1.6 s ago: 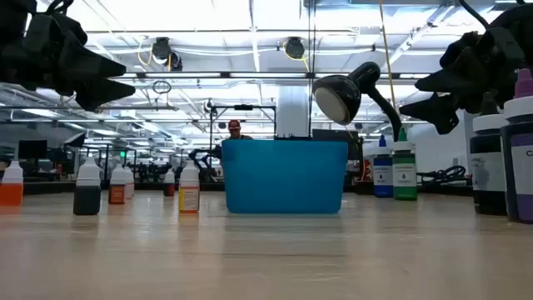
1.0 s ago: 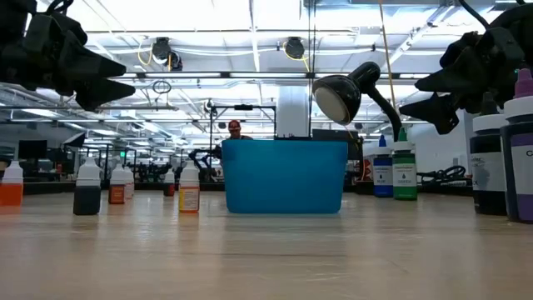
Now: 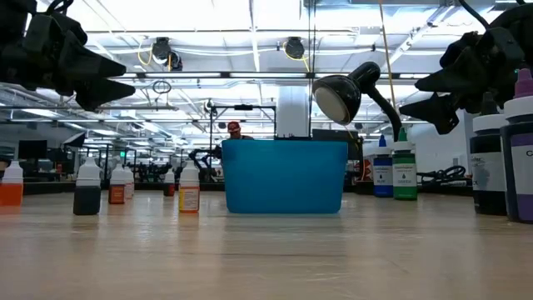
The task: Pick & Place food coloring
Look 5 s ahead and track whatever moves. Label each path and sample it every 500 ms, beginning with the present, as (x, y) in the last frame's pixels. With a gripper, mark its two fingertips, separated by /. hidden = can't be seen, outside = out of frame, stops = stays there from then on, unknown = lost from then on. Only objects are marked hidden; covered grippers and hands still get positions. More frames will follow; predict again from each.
robot's right gripper: (420, 102)/(408, 123) (420, 102)/(408, 123) (420, 102)/(407, 123) (420, 102)/(408, 123) (420, 101)/(407, 123) (414, 72)/(400, 96) (402, 62)/(396, 85) (390, 62)/(395, 81) (378, 99)/(390, 101) (384, 146)/(394, 144) (385, 170)/(397, 167)

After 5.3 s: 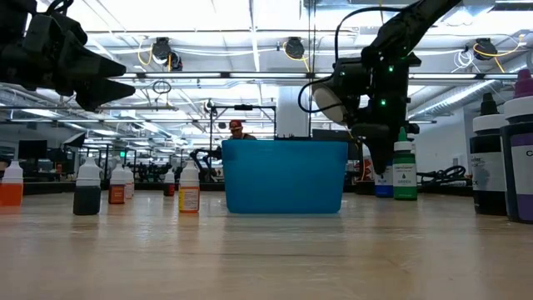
blue food coloring bottle: (383, 167) (374, 152) (312, 77) (303, 109) (296, 134) hidden hidden (293, 165) stops
robot's right gripper: (384, 170)/(393, 167) (375, 155)/(378, 154) (318, 75)/(320, 79) (313, 92)/(313, 96) (305, 132)/(304, 135) (306, 158)/(306, 159) (304, 161)/(304, 161) (300, 145)/(302, 146) (365, 89)/(372, 92) (404, 126)/(410, 126) (408, 159)/(414, 159)

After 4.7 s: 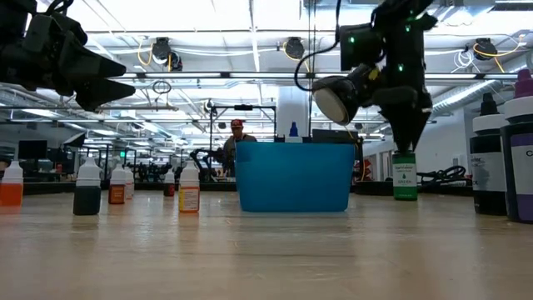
green food coloring bottle: (405, 166) (405, 166) (405, 166) (359, 111) (308, 69) hidden hidden hidden (311, 163) stops
robot's right gripper: (410, 146)/(416, 144) (407, 160)/(414, 160) (403, 160)/(407, 160) (360, 107)/(362, 109) (316, 62)/(316, 67) (320, 127)/(318, 129) (321, 154)/(319, 154) (321, 141)/(320, 144) (401, 72)/(407, 83) (485, 103)/(490, 109) (500, 132)/(506, 135)

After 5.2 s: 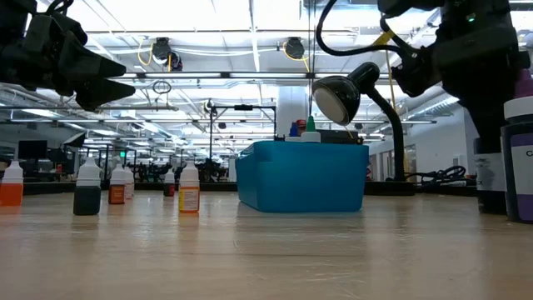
black food coloring bottle: (495, 157) (428, 126) (362, 94) (331, 91) hidden hidden hidden hidden hidden (328, 163) (328, 163)
blue plastic bin: (301, 177) (301, 177) (301, 177) (305, 177) (315, 177) (322, 177) (322, 177) (319, 177) stops
robot's right gripper: (506, 137)/(508, 139) (443, 115)/(442, 119) (356, 59)/(356, 67) (352, 102)/(348, 105) (353, 133)/(349, 133) (358, 153)/(354, 152) (345, 154)/(342, 152) (339, 155)/(337, 152) (342, 156)/(338, 150) (374, 103)/(376, 107) (477, 34)/(477, 54)

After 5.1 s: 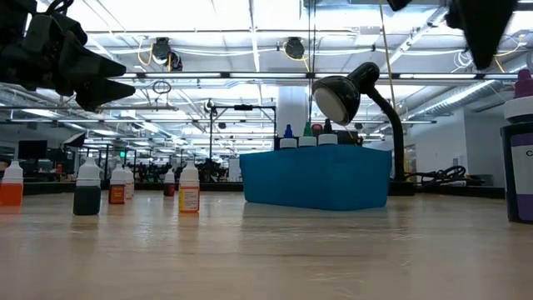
purple food coloring bottle: (527, 151) (527, 151) (527, 151) (465, 127) (393, 98) (350, 82) hidden hidden (369, 164) stops
robot's right gripper: (493, 38)/(493, 57) outside outside (482, 106)/(477, 114) (348, 35)/(352, 45) (357, 106)/(358, 111) (361, 145)/(359, 146) (369, 164)/(367, 164) (357, 147)/(361, 144) (356, 105)/(361, 106) (381, 92)/(385, 92)

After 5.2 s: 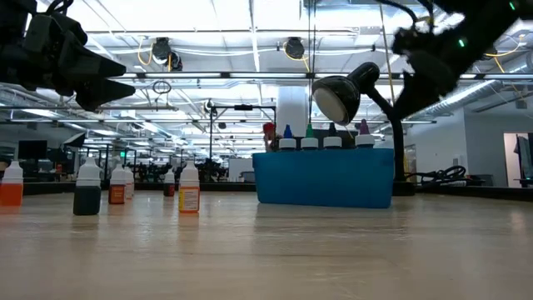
robot's left gripper: (139, 89)/(130, 70) (139, 89)/(130, 70) (139, 89)/(130, 70) (139, 89)/(130, 70) (139, 89)/(130, 70) (140, 85)/(139, 61) (169, 88)/(187, 75) (176, 147)/(188, 144) (165, 166)/(176, 169) (164, 194)/(176, 197) (166, 194)/(178, 199)
robot's right gripper: (390, 113)/(394, 114) (389, 107)/(387, 116) (399, 99)/(395, 111) stops

